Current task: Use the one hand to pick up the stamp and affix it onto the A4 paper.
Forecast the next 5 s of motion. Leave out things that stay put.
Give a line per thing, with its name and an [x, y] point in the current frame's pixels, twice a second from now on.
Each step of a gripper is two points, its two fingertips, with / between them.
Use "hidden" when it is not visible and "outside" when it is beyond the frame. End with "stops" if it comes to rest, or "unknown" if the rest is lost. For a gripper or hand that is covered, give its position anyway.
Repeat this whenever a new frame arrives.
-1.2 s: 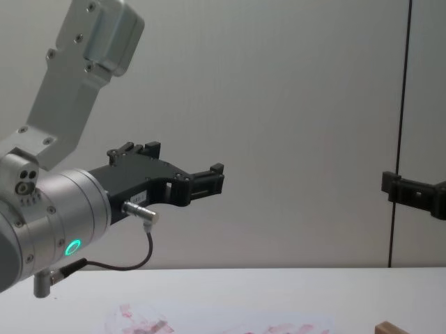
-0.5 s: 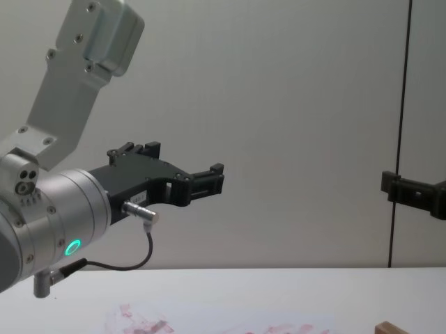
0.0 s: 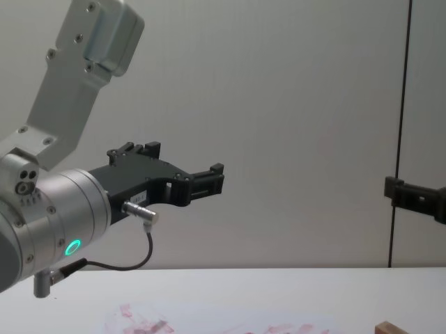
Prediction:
wooden stamp: [393, 333] [393, 333] [393, 333] [393, 333] [393, 333] [393, 333] [391, 333] [372, 305] [331, 304] [285, 313] hidden
right gripper: [390, 186]/[445, 170] [403, 242]/[445, 223] [404, 292]/[445, 271] [384, 324]/[437, 302] [375, 333]/[420, 318] [383, 333]/[407, 326] [385, 333]/[399, 331] [363, 299]/[380, 293] [321, 297]/[340, 291] [276, 306]/[295, 300] [254, 332]/[273, 330]

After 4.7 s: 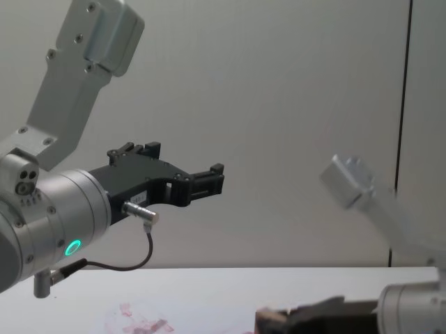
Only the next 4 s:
wooden stamp: [271, 329] hidden [258, 331] [311, 278] [372, 299] [405, 323] [409, 329] [408, 331] [406, 333]
right gripper: [263, 326]/[283, 319] [251, 333]/[270, 332] [249, 329]/[269, 321] [301, 272]/[320, 265] [361, 293]/[380, 286] [393, 319]/[412, 310] [394, 326]/[420, 316] [389, 330]/[425, 318] [383, 333]/[429, 320]

